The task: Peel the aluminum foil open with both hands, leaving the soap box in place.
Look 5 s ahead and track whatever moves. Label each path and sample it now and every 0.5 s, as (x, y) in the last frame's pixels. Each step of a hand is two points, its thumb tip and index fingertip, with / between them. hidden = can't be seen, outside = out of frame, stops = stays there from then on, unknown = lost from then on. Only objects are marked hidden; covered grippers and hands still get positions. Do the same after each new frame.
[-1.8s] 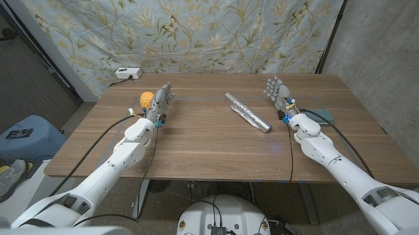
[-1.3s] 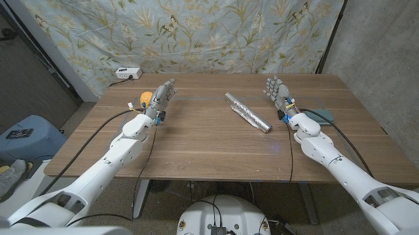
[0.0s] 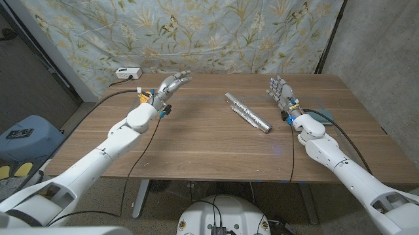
left robot hand: (191, 79)/(190, 72) (196, 79)/(196, 69) (206, 79)/(205, 67) (213, 81)/(213, 67) (217, 84)/(219, 69) (222, 87)/(226, 70) (227, 89)/(232, 72) (228, 91)/(234, 75) (229, 92)/(236, 77) (230, 94)/(239, 80) (230, 95)/(241, 83)
right robot hand: (271, 86)/(278, 76) (272, 84)/(280, 74) (274, 83)/(282, 74) (277, 84)/(284, 74) (279, 84)/(286, 75) (281, 84)/(288, 75) stops

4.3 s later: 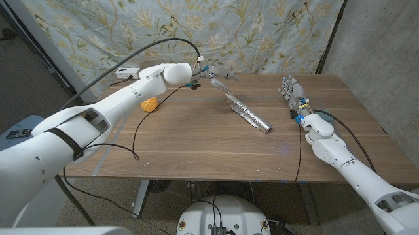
left robot hand: (230, 93)/(238, 79) (230, 95)/(240, 82) (230, 96)/(243, 85) (231, 97)/(244, 87) (231, 98)/(246, 90) (232, 99)/(246, 91) (233, 102)/(248, 94) (235, 103)/(249, 97) (236, 105)/(249, 100) (237, 107)/(249, 101) (238, 108)/(249, 104)
right robot hand: (283, 84)/(289, 75) (284, 84)/(290, 75) (285, 84)/(291, 76) (286, 84)/(292, 76) (287, 84)/(294, 76) (288, 84)/(295, 76) (290, 86)/(297, 77) (292, 86)/(299, 78) (293, 88)/(301, 79) (295, 89)/(303, 81) (297, 90)/(305, 82)

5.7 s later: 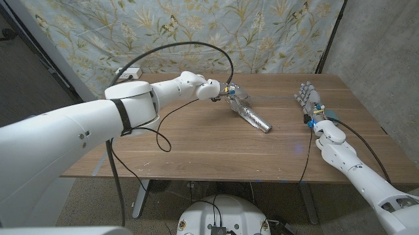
left robot hand: (240, 110)/(249, 105) (240, 112)/(248, 105) (242, 113)/(249, 106) (243, 114)/(250, 106) (242, 114)/(250, 106) (239, 112)/(248, 103) (238, 110)/(247, 101) (237, 109)/(246, 99) stops
right robot hand: (300, 90)/(308, 82) (300, 88)/(308, 79) (300, 86)/(308, 78) (300, 86)/(308, 78) (301, 86)/(309, 78) (297, 84)/(305, 76) (294, 82)/(301, 74) (291, 81)/(298, 73) (289, 81)/(295, 73) (288, 80)/(293, 72) (287, 80)/(292, 71)

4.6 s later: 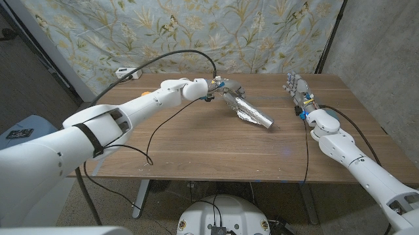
aluminum foil roll: (246, 108) (246, 107) (245, 106) (242, 102) (238, 97) (235, 94) (233, 91) (232, 90) (230, 91) (228, 90) (226, 91)
left robot hand: (236, 107)/(244, 97) (236, 107)/(243, 97) (235, 107)/(240, 96) (233, 104)/(237, 93) (231, 102)/(233, 89) (230, 100)/(230, 87) (229, 97)/(228, 87) (228, 96)/(227, 87) (227, 97)/(224, 88) (225, 99)/(221, 90) (224, 100)/(219, 92)
right robot hand: (288, 80)/(293, 72) (287, 80)/(291, 71) (285, 80)/(289, 71) (282, 80)/(285, 71) (280, 81)/(282, 72) (279, 81)/(280, 72) (277, 81)/(279, 72) (275, 83)/(276, 74) (273, 83)/(272, 74) (270, 83)/(268, 76) (268, 85)/(265, 78)

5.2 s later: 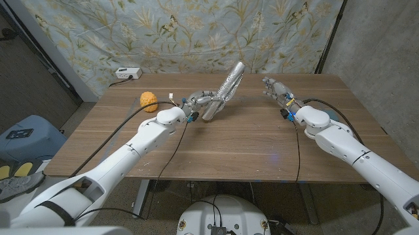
aluminum foil roll: (225, 91) (222, 92) (221, 93) (220, 95) (220, 98) (221, 100) (220, 101) (218, 103) (215, 105) (213, 107) (212, 108)
left robot hand: (223, 100)/(219, 93) (222, 99)/(218, 94) (221, 100)/(218, 96) (221, 101)/(219, 99) (222, 103)/(220, 102) (223, 104)/(220, 105) (222, 106)/(219, 107) (220, 107)/(218, 109) (217, 109)/(216, 111) (215, 110)/(214, 112) (214, 111)/(214, 113)
right robot hand: (267, 86)/(264, 78) (264, 87)/(261, 79) (262, 89)/(259, 81) (260, 91)/(257, 83) (260, 93)/(256, 85) (260, 95)/(256, 87) (260, 96)/(255, 88) (259, 98)/(254, 90) (258, 100)/(254, 92) (257, 102)/(252, 95) (256, 103)/(252, 96)

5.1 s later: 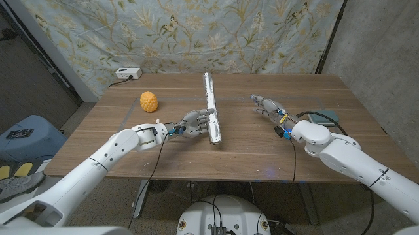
left robot hand: (214, 111)/(213, 113) (214, 111)/(213, 113) (214, 111)/(213, 113) (214, 110)/(213, 113) (211, 105)/(211, 108) (209, 102)/(210, 106) stops

